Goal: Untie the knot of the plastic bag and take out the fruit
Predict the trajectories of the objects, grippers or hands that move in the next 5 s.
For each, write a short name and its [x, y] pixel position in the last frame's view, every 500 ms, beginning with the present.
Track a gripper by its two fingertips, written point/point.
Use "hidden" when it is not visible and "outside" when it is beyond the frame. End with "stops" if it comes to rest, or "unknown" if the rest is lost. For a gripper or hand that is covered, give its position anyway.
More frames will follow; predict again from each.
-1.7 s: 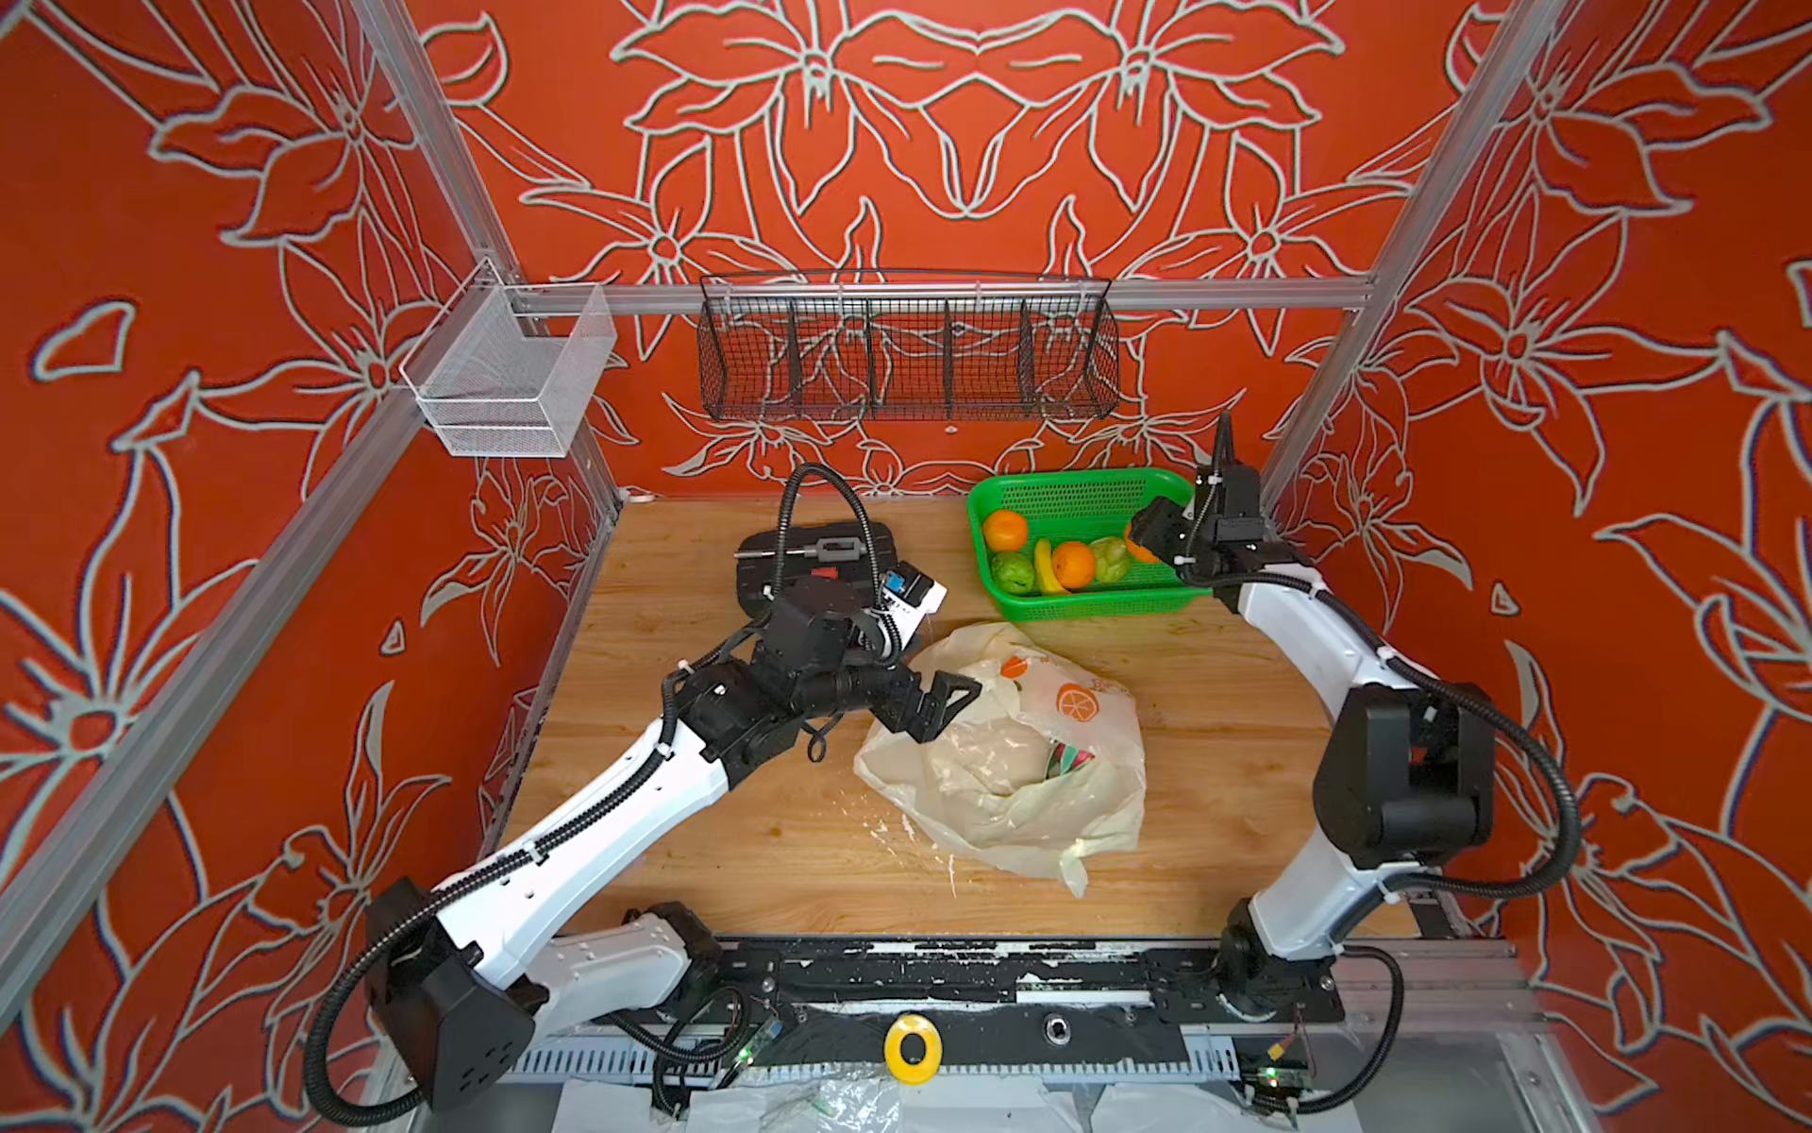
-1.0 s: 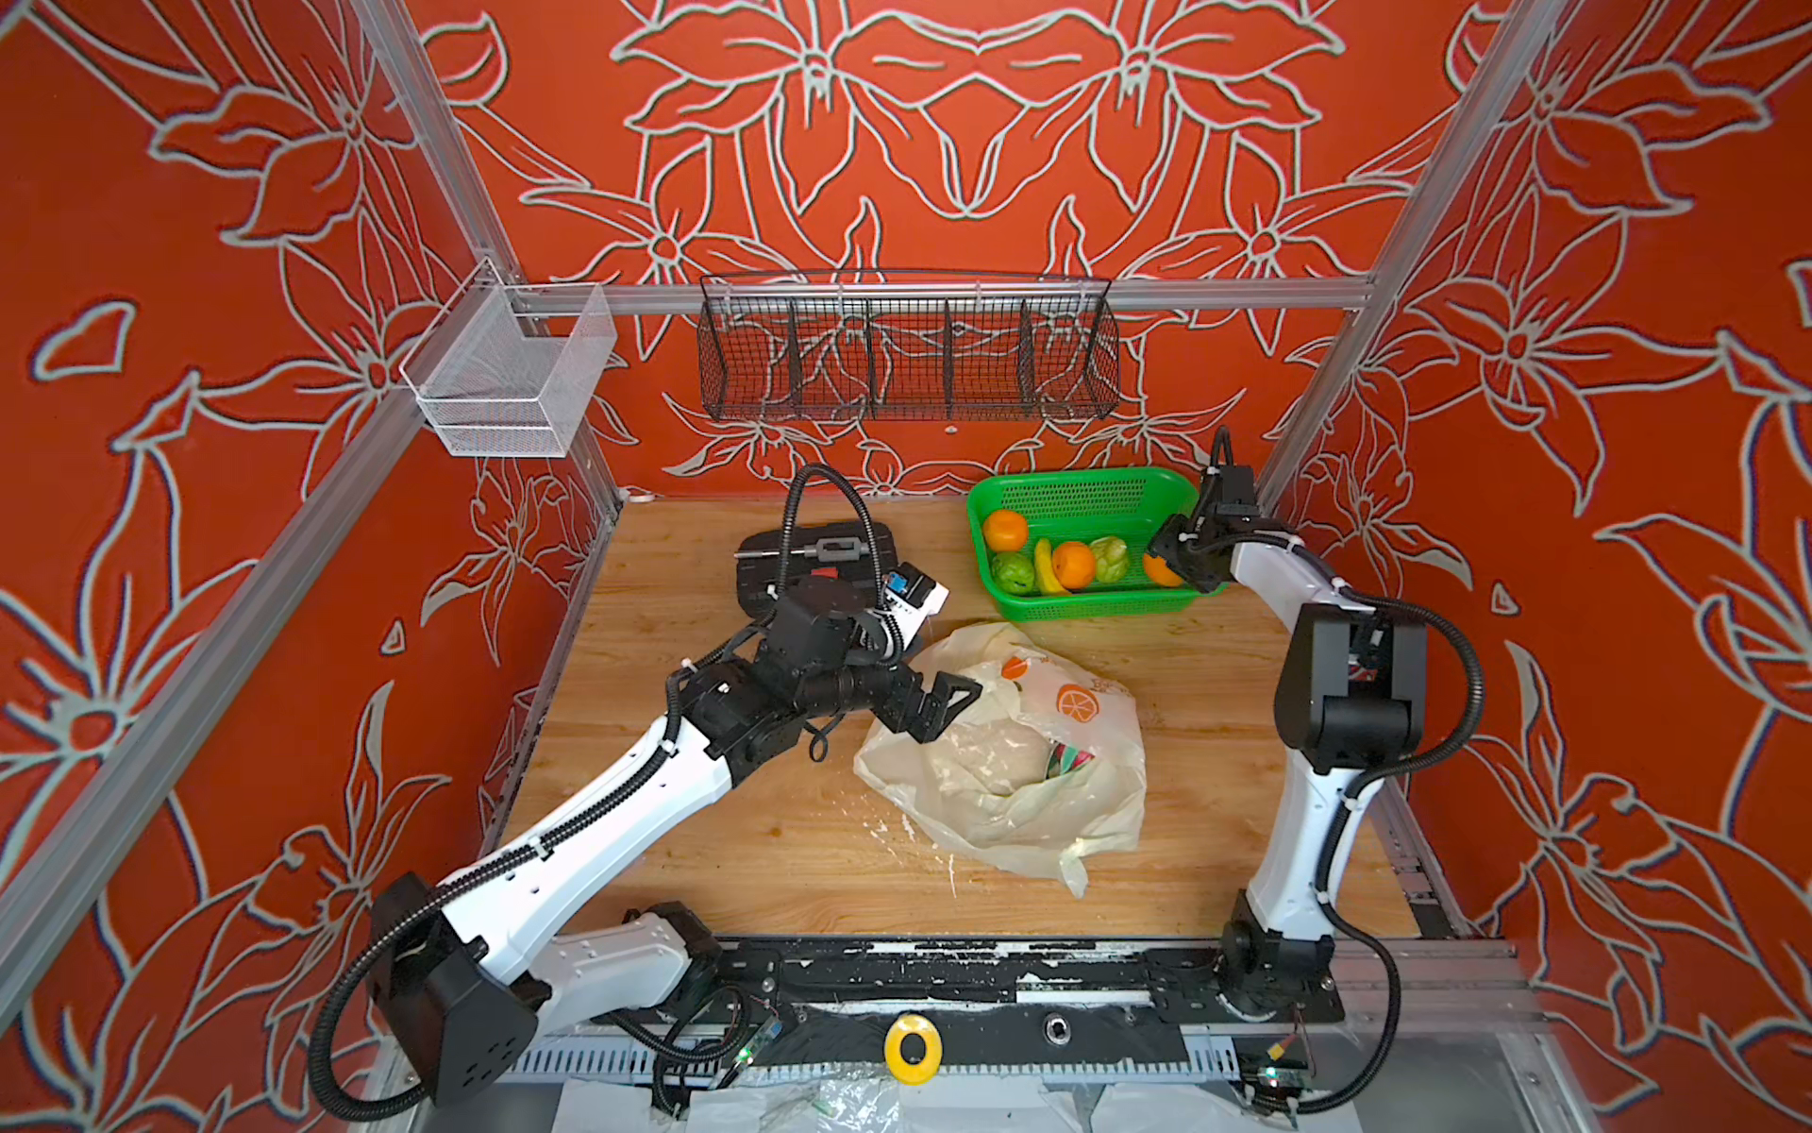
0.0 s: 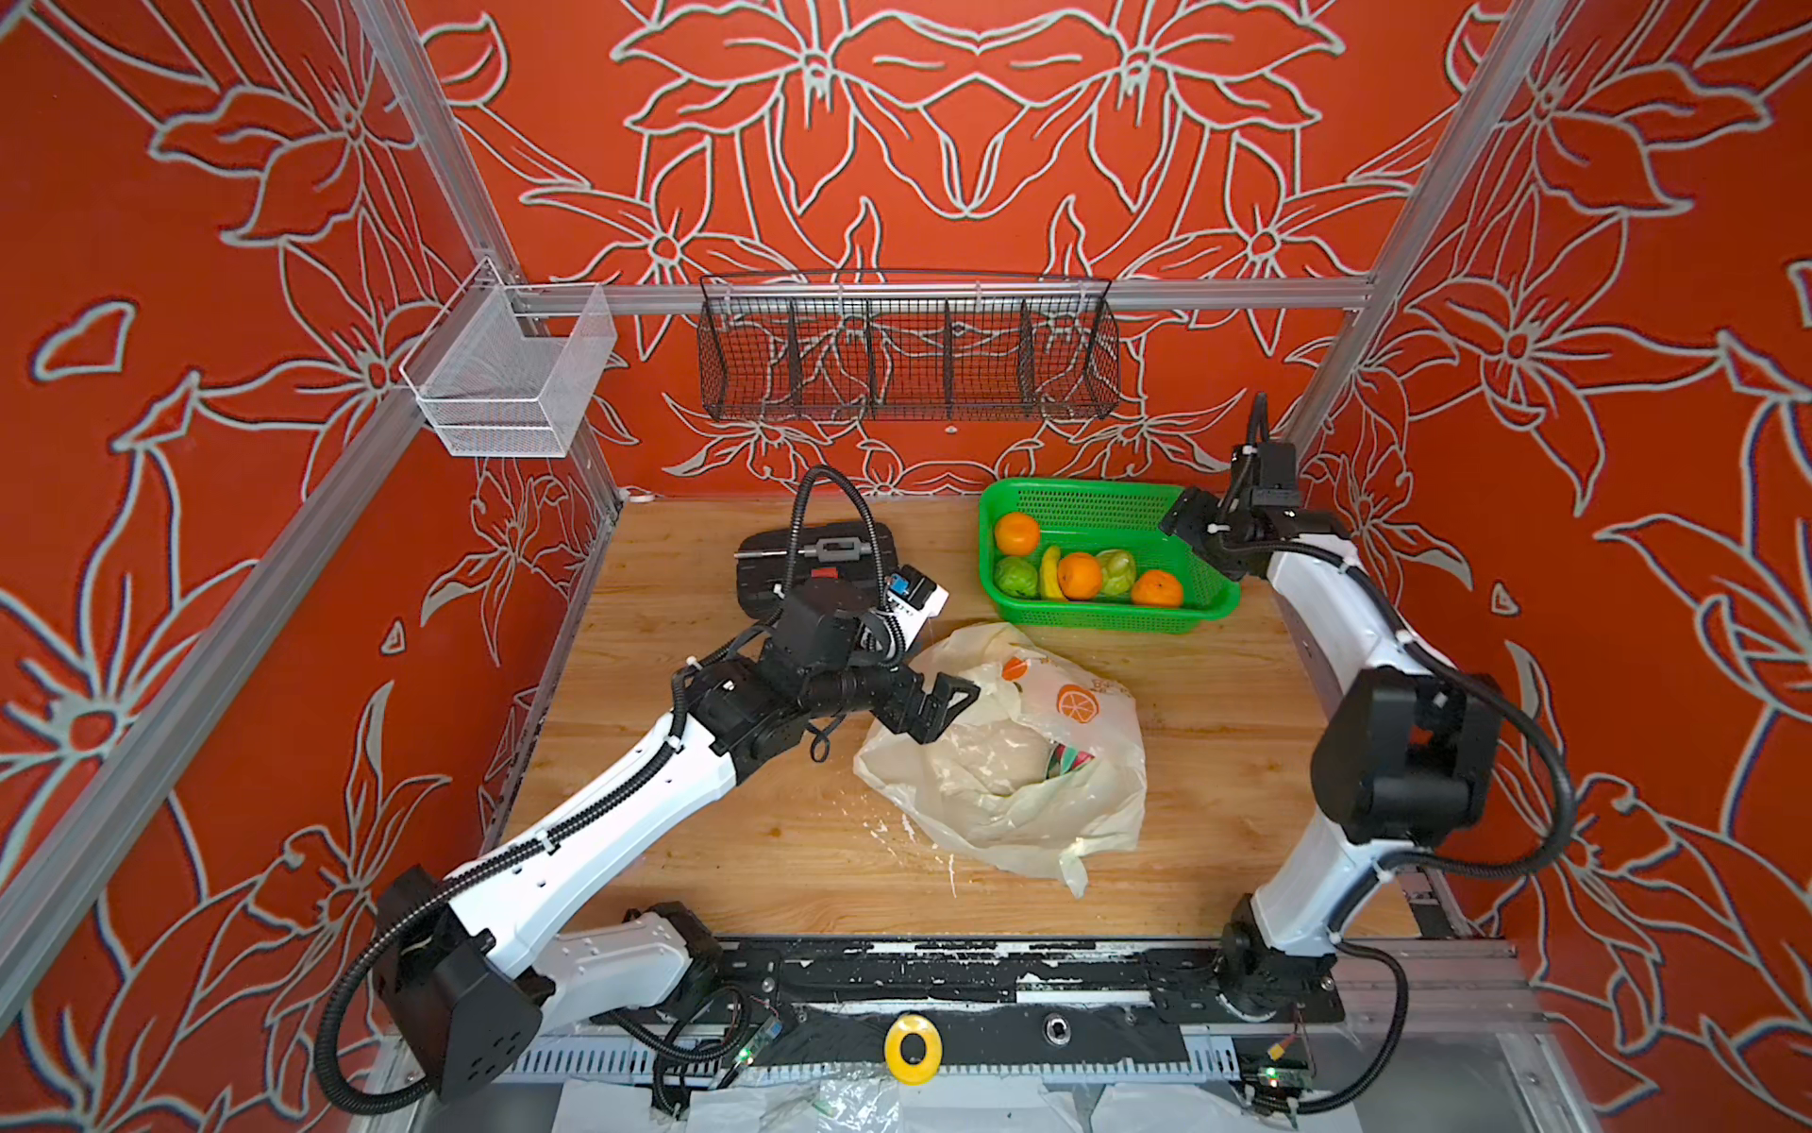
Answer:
left gripper: [980, 685]/[934, 736] [980, 685]/[944, 730] [982, 702]/[956, 740] [978, 725]/[953, 756] [965, 717]/[948, 736] [937, 680]/[920, 711] stops
right gripper: [1164, 516]/[1192, 555] [1105, 611]/[1131, 652] [1057, 716]/[1083, 754] [1031, 754]/[1057, 789] [999, 790]/[1019, 827] [1025, 804]/[1045, 847] [1039, 790]/[1062, 833] [1000, 745]/[1015, 786] [962, 700]/[969, 740] [951, 682]/[962, 716] [947, 670]/[964, 698]

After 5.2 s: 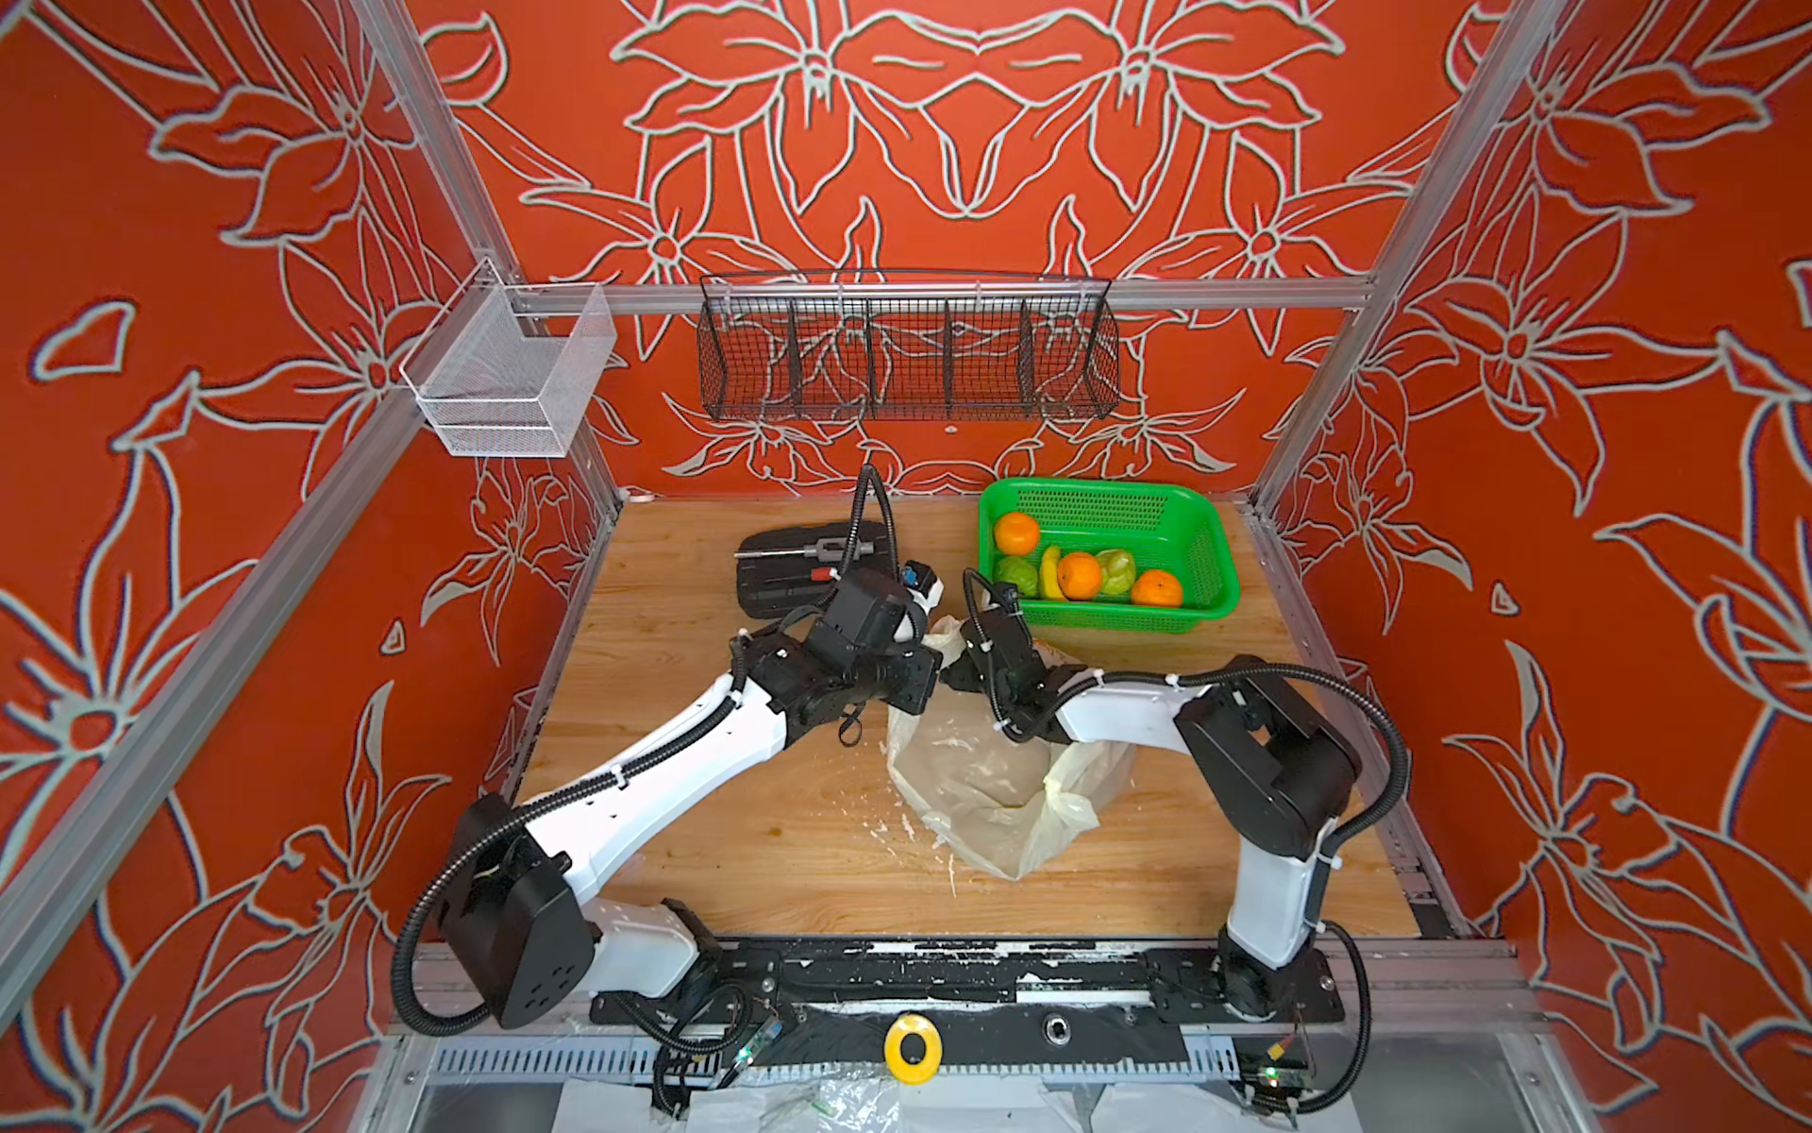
yellow lemon: hidden hidden [977, 685] [997, 680] [1024, 661] [1056, 606] hidden [1170, 538] [1170, 546] [1159, 550] [1152, 538]
left gripper: [934, 680]/[920, 711] [936, 680]/[920, 711] [937, 680]/[920, 711] [943, 673]/[916, 715] [954, 666]/[914, 721] [979, 661]/[930, 719] [991, 644]/[941, 700] [987, 653]/[935, 708] stops
right gripper: [946, 666]/[965, 691] [950, 662]/[965, 691] [962, 668]/[976, 706] [981, 671]/[1001, 714] [1006, 655]/[1031, 701] [1057, 579]/[1074, 626] [1116, 530]/[1130, 571] [1150, 515]/[1176, 548] [1145, 527]/[1183, 547] [1140, 517]/[1171, 539] [1114, 500]/[1132, 537]

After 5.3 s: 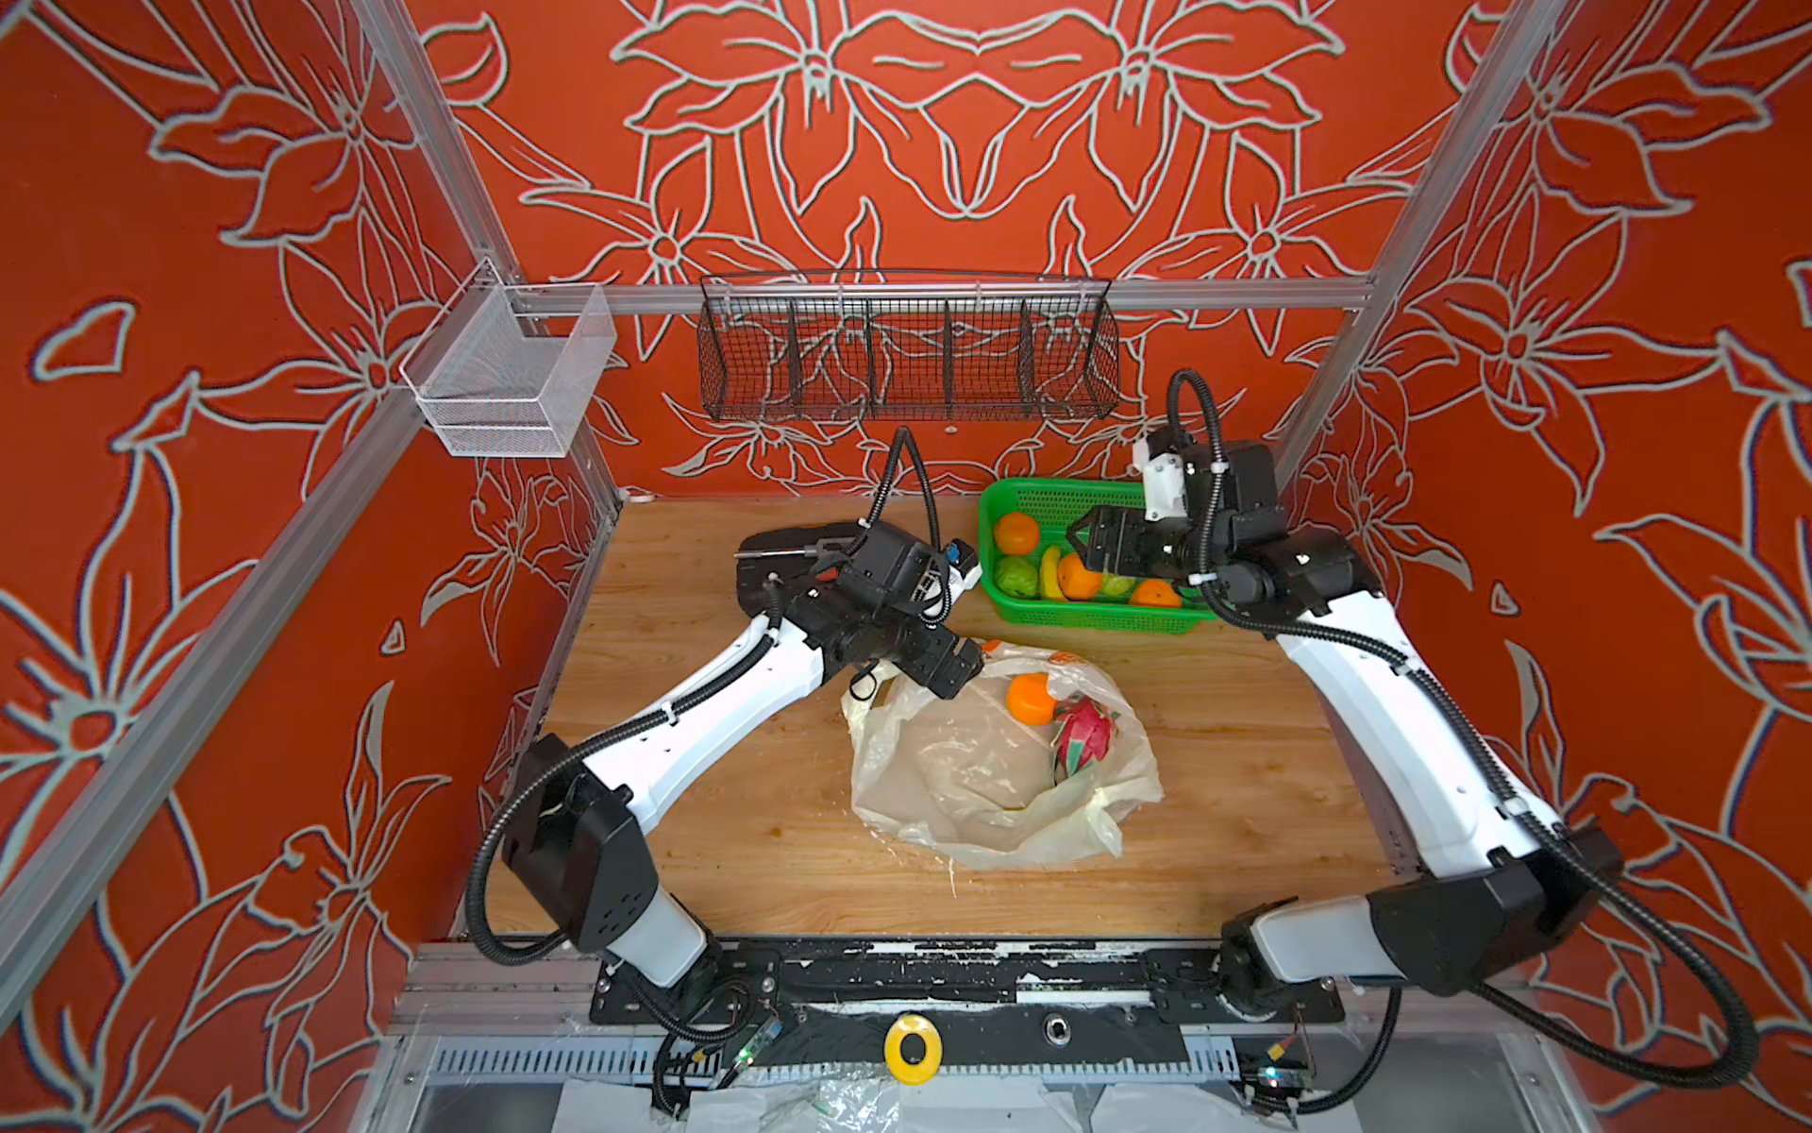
white plastic bag: [999, 756] [991, 756] [988, 756] [997, 759] [1019, 745] [1028, 737] [1035, 741] stops
orange: [1030, 697] [1030, 697] [1028, 700] [1030, 708] [999, 716] [997, 705] [998, 706] [1002, 708] [1014, 708] hidden hidden
pink dragon fruit: [1082, 736] [1082, 736] hidden hidden [1062, 725] hidden [1062, 702] [1062, 700] hidden [1073, 719] hidden
right gripper: [1070, 527]/[1090, 569] [1030, 640]/[1059, 683] [982, 759]/[1005, 802] [1025, 768]/[1042, 813] [1039, 730]/[1053, 771] [1016, 706]/[1032, 749] [1016, 815]/[1049, 854] [1016, 796]/[1039, 836] [1011, 745]/[1025, 790] [977, 748]/[982, 782] [968, 719]/[968, 756]

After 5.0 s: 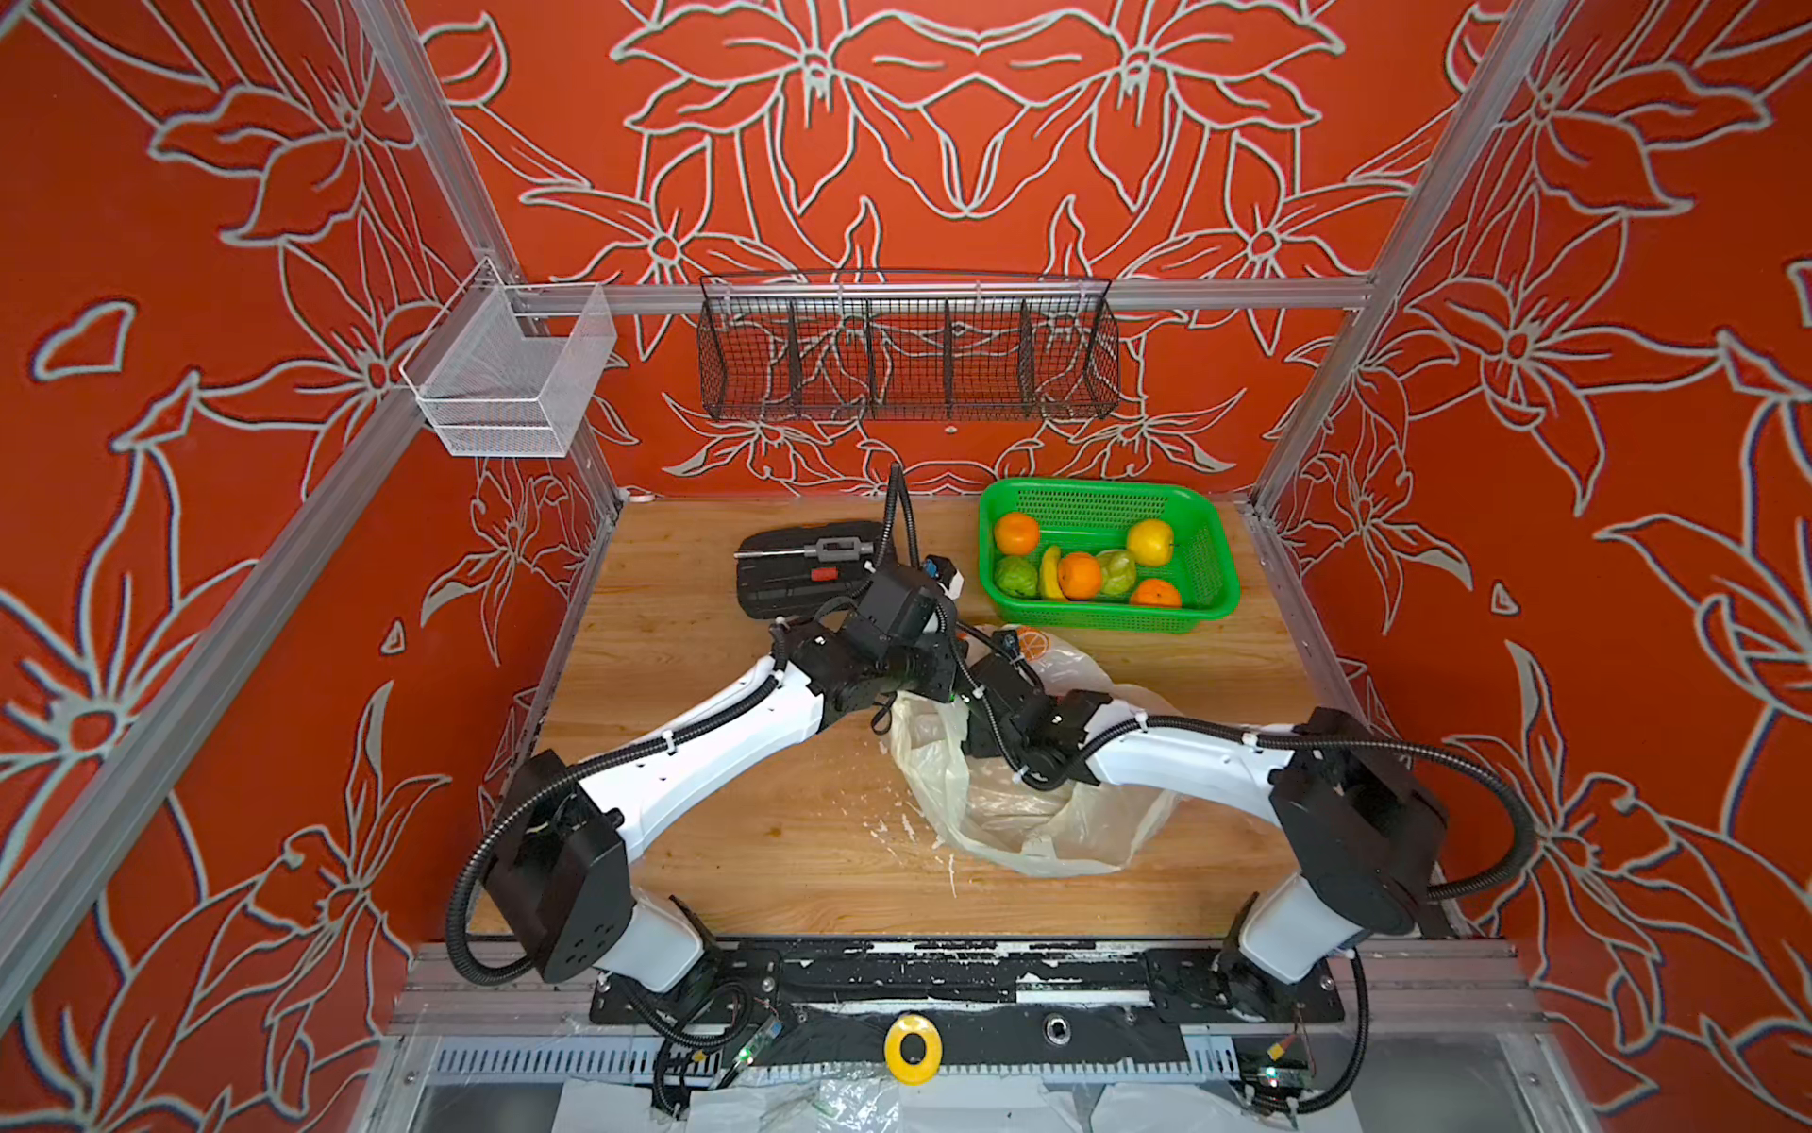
orange: hidden hidden hidden hidden [1019, 694] [1044, 650] [1096, 582] [1112, 548] [1092, 534] [1075, 531] [1062, 533]
left gripper: [960, 677]/[946, 702] [960, 680]/[946, 705] [968, 680]/[954, 711] [971, 680]/[957, 711] [974, 678]/[957, 711] [996, 667]/[958, 710] [1016, 664]/[972, 714] [1030, 588]/[992, 639] [1023, 570]/[986, 620] [1029, 577]/[996, 623] [1036, 586]/[1002, 632]
right gripper: [968, 719]/[968, 756] [971, 697]/[968, 731] [982, 697]/[977, 734] [995, 698]/[1000, 741] [1005, 698]/[1027, 746] [1030, 654]/[1049, 702] [1085, 575]/[1103, 619] [1106, 531]/[1129, 571] [1086, 515]/[1109, 555] [1070, 510]/[1094, 550] [1056, 504]/[1090, 552]

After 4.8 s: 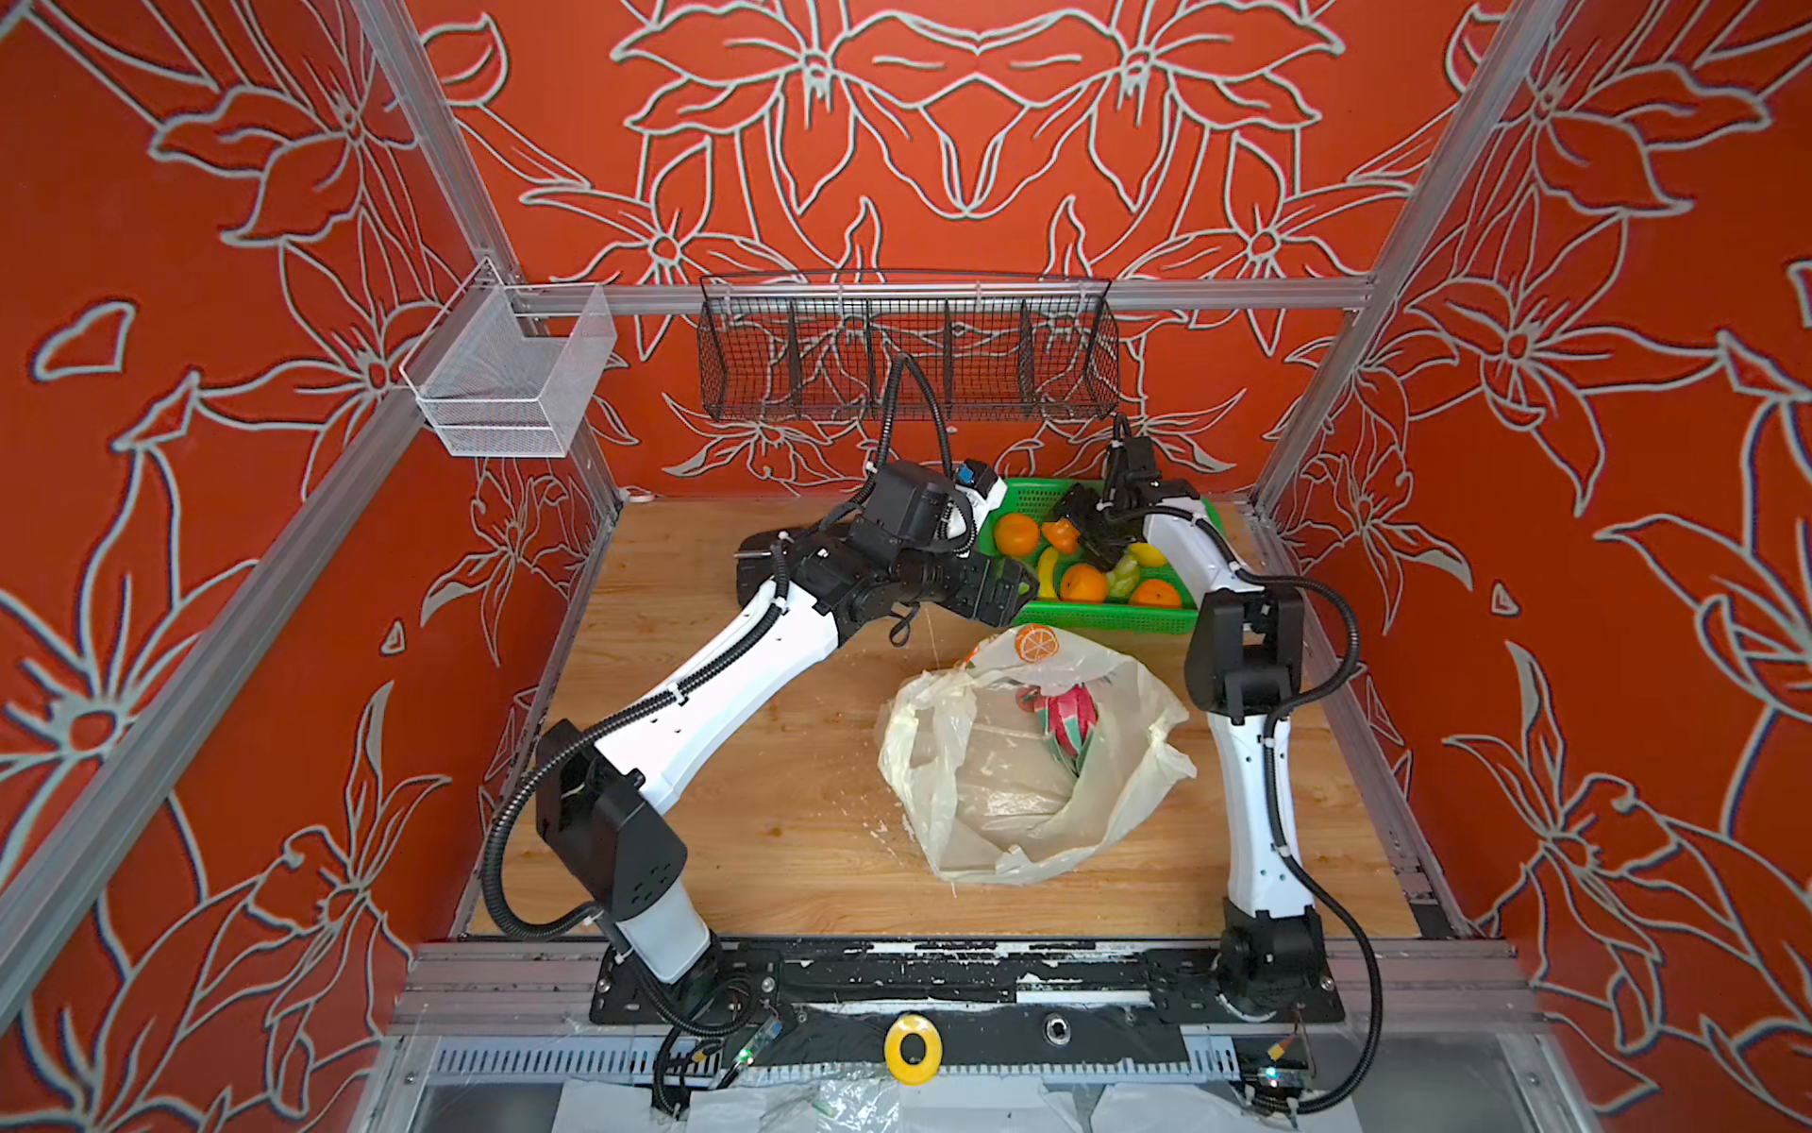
left gripper: [1033, 581]/[1002, 626] [1030, 612]/[997, 651] [1008, 654]/[976, 688] [995, 684]/[964, 714] [1000, 698]/[967, 723] [1005, 712]/[971, 732] [1002, 709]/[971, 730] stops
right gripper: [1059, 507]/[1084, 547] [1098, 462]/[1135, 516] [1071, 537]/[1102, 584] [1044, 623]/[1068, 663] [1059, 699]/[1077, 741] [1074, 774]/[1086, 819] [1043, 750]/[1054, 797] [1019, 716]/[1032, 762] [1015, 705]/[1030, 746] stops

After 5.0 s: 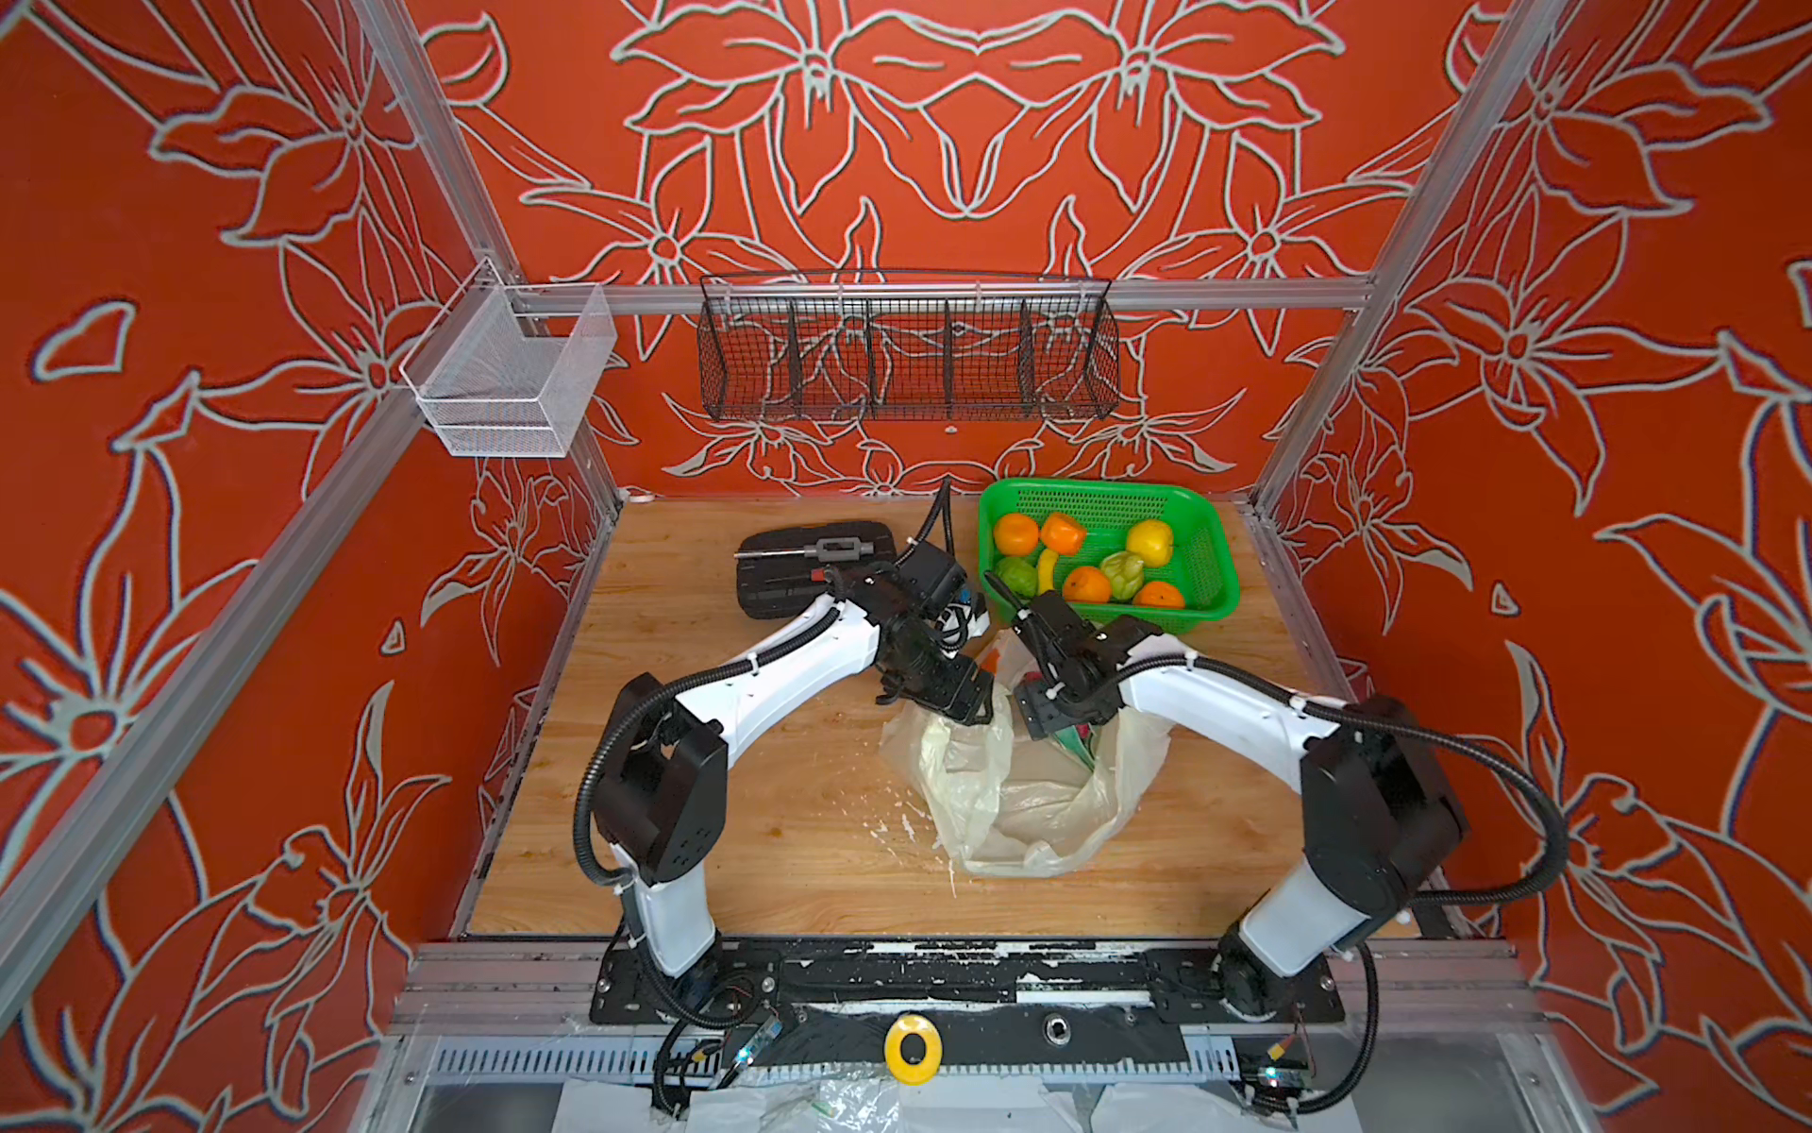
white plastic bag: [1025, 759] [1042, 768] [1058, 770] [1062, 769] [1062, 765] [1040, 773] stops
pink dragon fruit: [1065, 725] [1048, 719] [1032, 715] [1043, 655] [1080, 560] [1116, 531] [1114, 525] [1109, 522] [1105, 532] [1100, 544] [1098, 547]
left gripper: [991, 705]/[965, 725] [963, 691]/[940, 711] [960, 675]/[938, 695] [958, 673]/[936, 693] [955, 667]/[932, 689] [959, 644]/[937, 675] [961, 620]/[934, 663] [961, 601]/[931, 654] [956, 603]/[928, 655] [935, 607]/[911, 662] [850, 631]/[845, 690]
right gripper: [1014, 697]/[1030, 736] [1019, 731]/[1045, 768] [1006, 740]/[1049, 781] [1010, 677]/[1046, 724] [1038, 575]/[1057, 623] [1087, 524]/[1112, 572] [1089, 509]/[1117, 559] [1086, 500]/[1118, 551] [1088, 499]/[1125, 554] [1121, 479]/[1165, 534] [1165, 559]/[1183, 605]

